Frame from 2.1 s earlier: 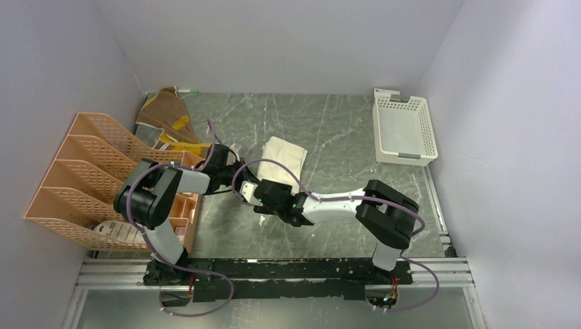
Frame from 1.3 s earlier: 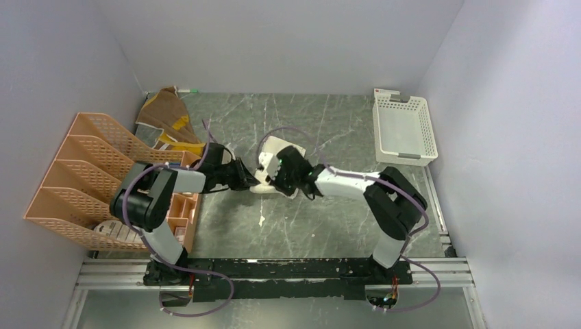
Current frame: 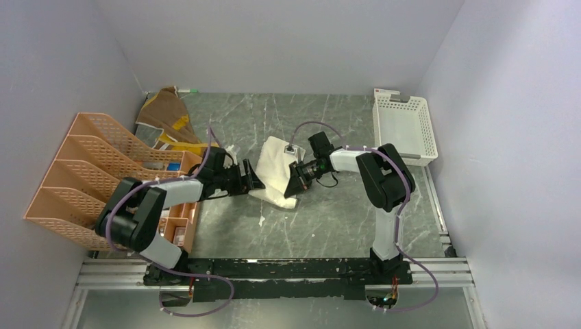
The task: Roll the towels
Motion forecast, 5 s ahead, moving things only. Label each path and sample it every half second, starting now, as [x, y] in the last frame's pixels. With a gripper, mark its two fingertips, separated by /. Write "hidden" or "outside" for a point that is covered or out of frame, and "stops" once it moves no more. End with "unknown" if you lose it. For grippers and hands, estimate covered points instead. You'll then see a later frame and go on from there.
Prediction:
white towel: [277, 172] [278, 170] [276, 173] [273, 174] [270, 174] [266, 174] [267, 186] [265, 186] [265, 186] [266, 183] [267, 181]
robot's left gripper: [249, 191]/[264, 187] [260, 186]/[261, 186] [260, 191]/[260, 191] [258, 196]/[258, 196] [252, 195]/[257, 191] [241, 183]/[251, 176] [228, 183]/[240, 176] [236, 213]/[249, 207] [243, 203]/[252, 198] [250, 202]/[251, 202] [252, 201]/[252, 201]
robot's right gripper: [284, 197]/[284, 196] [277, 175]/[295, 158] [275, 213]/[283, 189] [276, 210]/[277, 191] [273, 198]/[273, 198] [263, 185]/[263, 185] [268, 207]/[268, 207] [265, 204]/[265, 204] [265, 204]/[265, 204] [275, 168]/[286, 156] [277, 212]/[284, 188]

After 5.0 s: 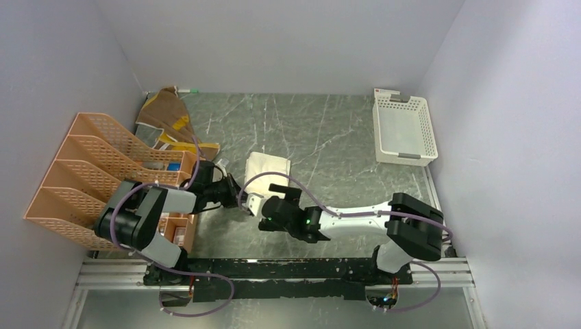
robot's left gripper: [252, 201]/[252, 200] [254, 200]/[254, 199] [254, 200]/[255, 199] [254, 200]/[255, 199] [248, 196]/[252, 191] [239, 174]/[250, 167] [236, 188]/[249, 180] [240, 189]/[252, 182] [248, 186]/[248, 185] stops
robot's right gripper: [278, 213]/[286, 189] [272, 205]/[278, 183] [262, 210]/[268, 187] [265, 206]/[269, 190] [263, 196]/[264, 195] [261, 182]/[261, 181] [261, 192]/[261, 191] [261, 191]/[261, 190] [261, 189]/[265, 183] [254, 193]/[260, 174] [263, 199]/[266, 181]

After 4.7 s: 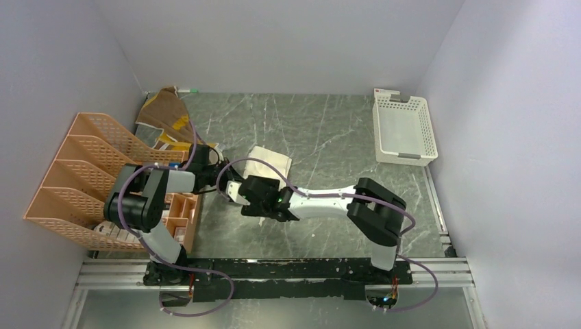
white towel: [266, 172] [266, 172] [265, 173] [261, 182] [260, 186] [258, 189] [257, 191] [259, 188] [263, 180] [267, 173] [268, 170]
robot's left gripper: [248, 186]/[249, 185] [248, 186]/[249, 185] [245, 186]/[251, 182] [239, 188]/[247, 182] [233, 191]/[243, 186] [232, 203]/[243, 197] [235, 208]/[245, 201] [243, 206]/[243, 205] [250, 194]/[251, 193] [254, 184]/[255, 183] [254, 183]/[255, 182]
robot's right gripper: [263, 203]/[267, 185] [261, 194]/[264, 180] [263, 187]/[263, 186] [255, 208]/[255, 208] [261, 201]/[261, 201] [258, 201]/[258, 201] [255, 208]/[255, 208] [252, 212]/[256, 208] [276, 183]/[287, 166] [262, 192]/[267, 173] [263, 191]/[266, 174]

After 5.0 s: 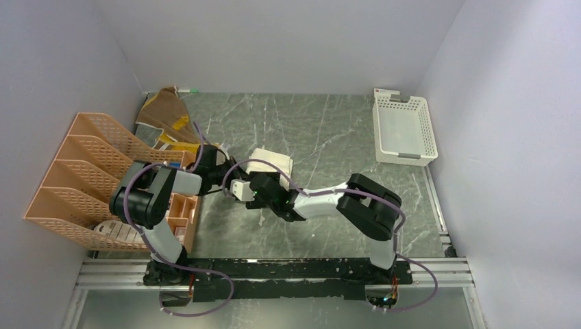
robot's left gripper: [254, 183]/[255, 182] [254, 180]/[255, 179] [242, 178]/[256, 169] [243, 180]/[257, 171] [253, 174]/[254, 173] [252, 174]/[253, 173] [252, 175]/[253, 175] [252, 176]/[253, 175] [245, 172]/[254, 166] [239, 164]/[249, 157] [233, 174]/[245, 167]
robot's right gripper: [264, 191]/[266, 174] [266, 178]/[266, 177] [261, 173]/[262, 172] [263, 178]/[263, 177] [262, 187]/[263, 178] [267, 167]/[280, 143] [268, 191]/[268, 169] [259, 182]/[259, 174] [263, 167]/[263, 167] [262, 162]/[262, 162] [261, 167]/[261, 167]

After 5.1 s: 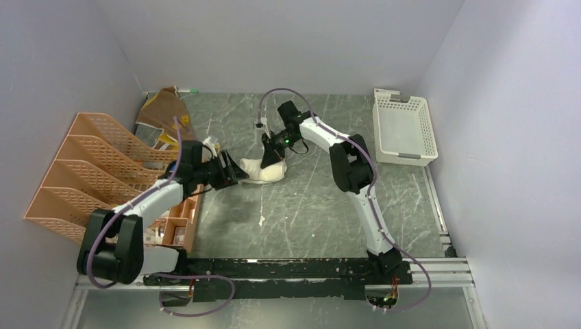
white towel: [263, 171] [264, 171] [264, 172] [264, 172] [265, 176] [267, 182] [265, 182] [257, 168] [258, 160] [263, 163] [261, 157]
robot's left gripper: [237, 183]/[249, 176] [238, 180]/[253, 167] [247, 184]/[261, 166] [241, 184]/[253, 164] [245, 177]/[255, 157] [249, 173]/[254, 163] [249, 172]/[250, 170] [249, 143]/[251, 142] [266, 139]/[268, 141] [275, 141]/[276, 143] [270, 131]/[272, 133]
robot's right gripper: [261, 167]/[261, 167] [261, 168]/[261, 168] [261, 168]/[261, 168] [262, 169]/[262, 169] [262, 175]/[262, 175] [263, 185]/[263, 185] [264, 193]/[266, 178] [286, 162]/[298, 147] [281, 160]/[291, 143] [277, 172]/[277, 155] [245, 169]/[257, 149]

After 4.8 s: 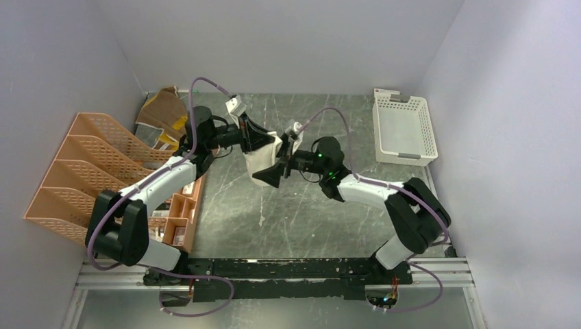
white towel: [262, 159] [258, 153] [255, 152] [279, 146] [367, 106] [395, 101] [395, 113] [395, 113] [396, 118] stops
robot's left gripper: [274, 137]/[275, 139] [261, 127]/[263, 128] [247, 128]/[249, 127] [202, 103]/[223, 93] [215, 117]/[233, 109] [221, 123]/[238, 117] [224, 128]/[242, 122] [228, 134]/[245, 126] [229, 132]/[245, 125] [197, 134]/[216, 123] [209, 131]/[231, 123]
robot's right gripper: [253, 175]/[259, 154] [236, 167]/[255, 149] [248, 152]/[250, 151] [277, 146]/[280, 144] [370, 95]/[373, 95] [404, 106]/[405, 110] [394, 115]/[393, 119] [396, 95]/[393, 111] [397, 101]/[394, 124] [361, 85]/[365, 110] [360, 112]/[370, 136]

